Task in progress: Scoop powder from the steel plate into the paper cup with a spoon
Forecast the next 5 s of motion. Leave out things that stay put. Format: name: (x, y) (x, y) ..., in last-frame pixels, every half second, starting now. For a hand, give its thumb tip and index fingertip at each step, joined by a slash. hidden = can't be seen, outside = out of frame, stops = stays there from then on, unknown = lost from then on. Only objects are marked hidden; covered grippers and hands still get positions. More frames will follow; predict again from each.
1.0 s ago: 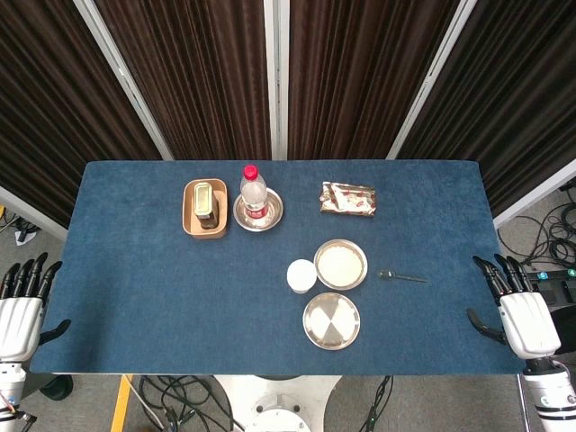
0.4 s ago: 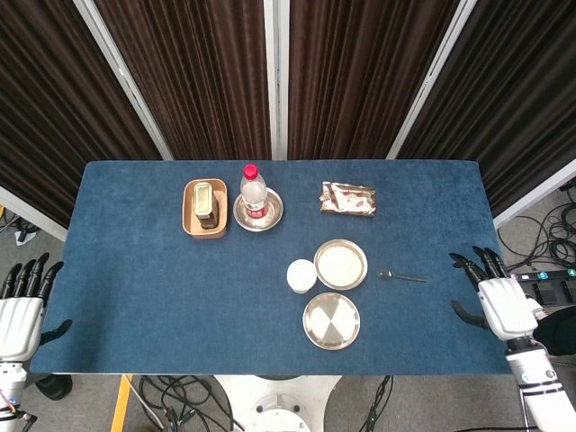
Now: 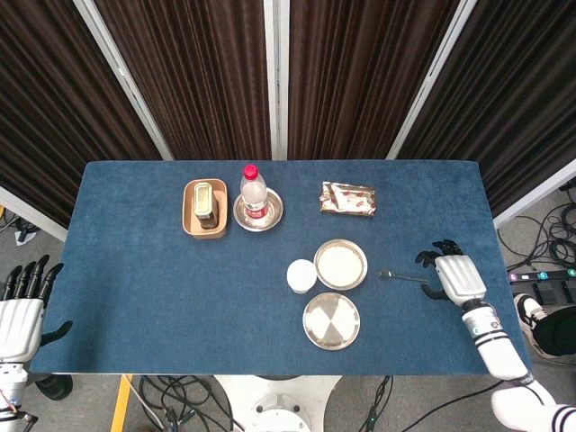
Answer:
small clear spoon: (401, 276) (401, 276) (401, 276) (401, 275) (400, 274) (408, 274) (386, 259) (356, 258) (345, 256) (353, 258) (361, 258)
right robot hand: (422, 285)/(416, 262) (408, 282)/(404, 270) (406, 280)/(402, 272) (405, 280)/(402, 272) (403, 280)/(400, 272) (411, 277)/(407, 271) (394, 257)/(388, 252) (359, 256)/(352, 251) (348, 256)/(341, 250) (357, 259)/(350, 251) (368, 260)/(358, 246)

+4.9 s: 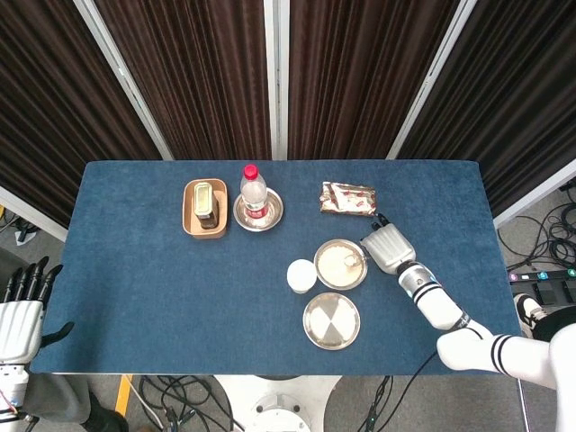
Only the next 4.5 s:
small clear spoon: (364, 257) (347, 260) (324, 263) (309, 260) (307, 256) (315, 255) (323, 277) (333, 307) (330, 316) (328, 316)
right robot hand: (371, 259)/(362, 247) (357, 261)/(344, 245) (331, 262)/(319, 251) (321, 257)/(313, 246) (312, 256)/(307, 247) (319, 257)/(317, 247) (326, 277)/(318, 267) (339, 305)/(330, 296) (336, 315)/(327, 304) (399, 301)/(388, 267)

